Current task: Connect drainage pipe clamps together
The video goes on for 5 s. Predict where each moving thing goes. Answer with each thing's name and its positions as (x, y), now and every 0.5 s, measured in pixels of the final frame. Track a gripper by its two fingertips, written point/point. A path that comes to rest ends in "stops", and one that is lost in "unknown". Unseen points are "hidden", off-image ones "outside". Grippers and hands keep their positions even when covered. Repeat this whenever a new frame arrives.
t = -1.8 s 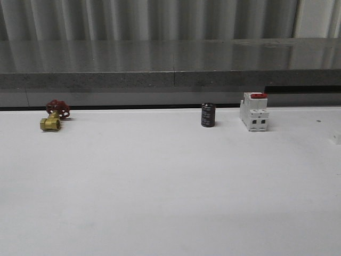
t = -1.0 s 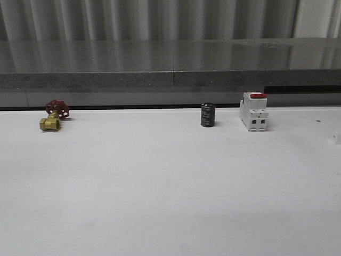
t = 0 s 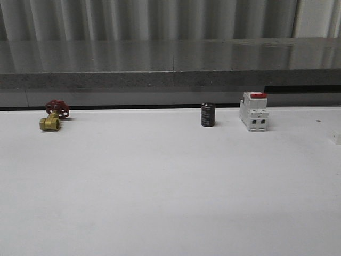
white half-ring pipe clamp: hidden hidden hidden hidden hidden hidden hidden (71, 132) (101, 149) (100, 159) (100, 167)
robot's left gripper: outside outside outside outside outside outside outside (51, 136)/(60, 136) (80, 154)/(89, 154) (81, 163)/(90, 163) (78, 163)/(94, 162)

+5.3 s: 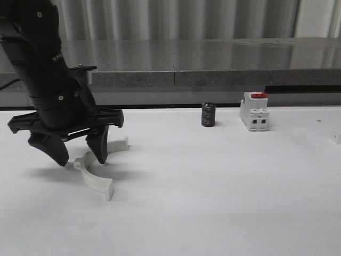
robot's left gripper: (72, 163)/(101, 161) (36, 71)/(68, 69) outside outside outside stops

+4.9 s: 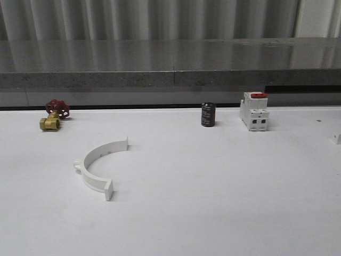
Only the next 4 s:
white half-ring pipe clamp: (338, 139) (335, 139) (330, 139) (261, 139) (195, 144) (151, 158) (147, 161) (144, 163) (142, 164)
robot's right gripper: outside outside outside (265, 146)/(279, 148) (202, 144)/(215, 145) (163, 156)/(176, 157) (159, 157)/(171, 159) (158, 164)/(170, 166) (156, 164)/(168, 166)

